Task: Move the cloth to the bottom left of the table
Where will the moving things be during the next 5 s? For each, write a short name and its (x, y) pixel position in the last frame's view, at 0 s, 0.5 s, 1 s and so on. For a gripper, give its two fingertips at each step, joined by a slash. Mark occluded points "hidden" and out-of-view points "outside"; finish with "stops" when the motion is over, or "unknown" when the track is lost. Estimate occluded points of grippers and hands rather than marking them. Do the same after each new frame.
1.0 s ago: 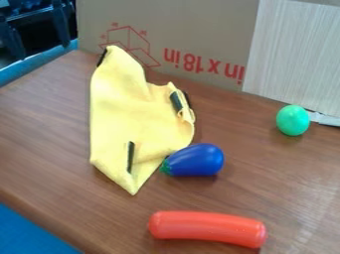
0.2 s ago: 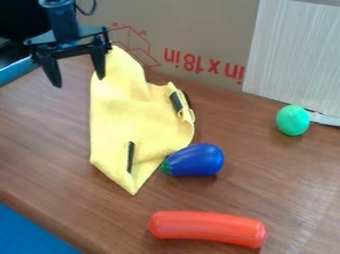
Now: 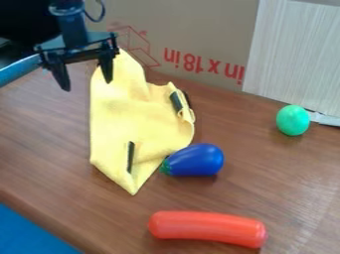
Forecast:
yellow cloth: (134, 120) (134, 120) (134, 120) (139, 118) (121, 117) (79, 116) (35, 114) (8, 114) (16, 115) (41, 117) (72, 116)
black robot gripper: (67, 91)/(109, 83) (91, 101)/(131, 94) (115, 117)/(151, 111) (123, 121)/(158, 115) (105, 119)/(139, 112) (61, 114)/(95, 107) (20, 114)/(49, 109) (0, 118)/(16, 112) (8, 120)/(29, 113) (29, 120)/(59, 111) (56, 118)/(91, 108)

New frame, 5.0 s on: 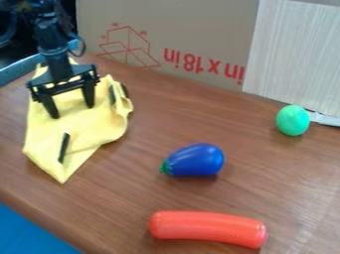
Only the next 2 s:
yellow cloth: (72, 116) (120, 113) (135, 113) (120, 117) (104, 121)
black robot gripper: (56, 118)/(91, 108) (104, 115)/(135, 103) (118, 115)/(148, 103) (101, 117)/(133, 105) (84, 120)/(117, 108)

